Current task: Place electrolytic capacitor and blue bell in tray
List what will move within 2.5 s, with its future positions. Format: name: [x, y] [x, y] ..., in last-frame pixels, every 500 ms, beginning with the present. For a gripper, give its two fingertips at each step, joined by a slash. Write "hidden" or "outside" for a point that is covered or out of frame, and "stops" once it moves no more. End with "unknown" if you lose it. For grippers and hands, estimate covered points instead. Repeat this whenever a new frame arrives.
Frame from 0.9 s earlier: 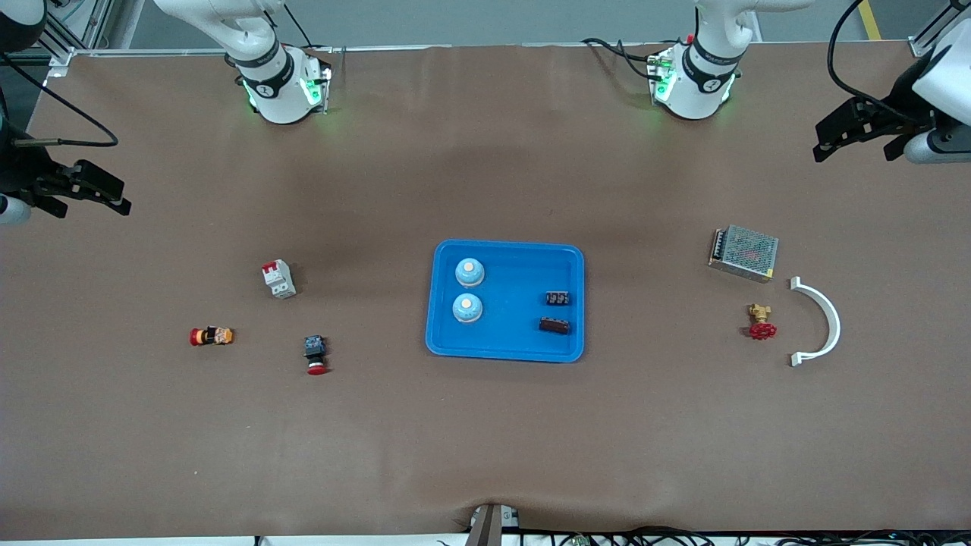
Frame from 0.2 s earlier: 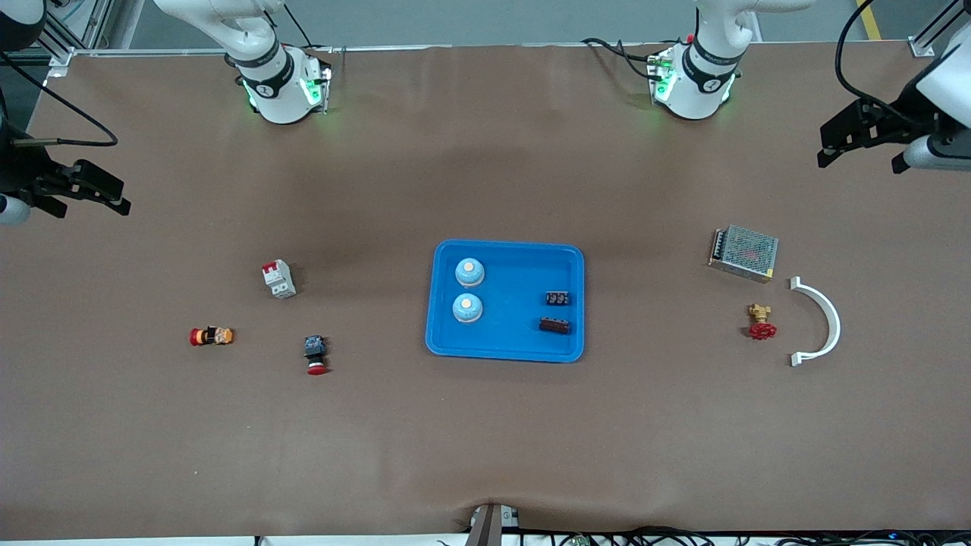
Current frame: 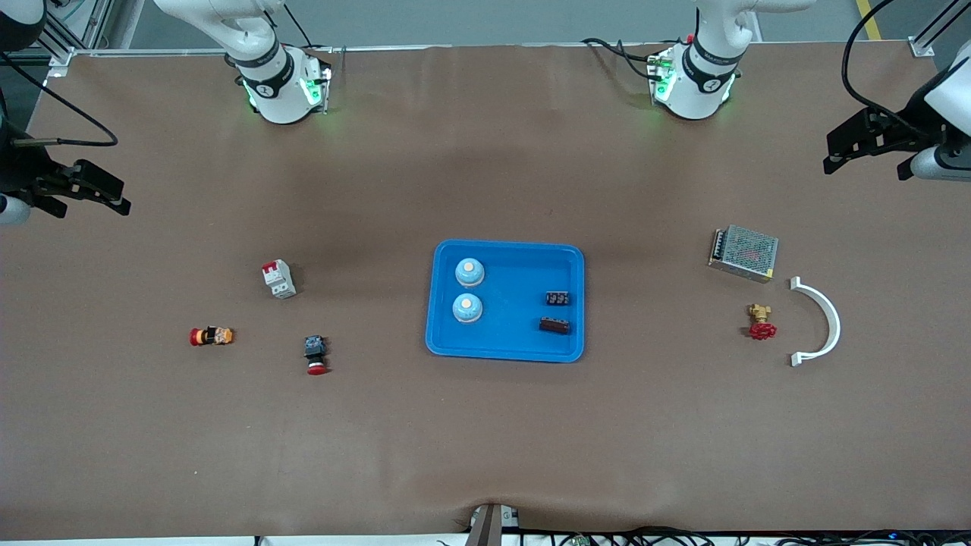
robot's left gripper: [826, 171]/[894, 176] [830, 179]/[898, 183] [834, 179]/[902, 183] [845, 181]/[915, 189] stops

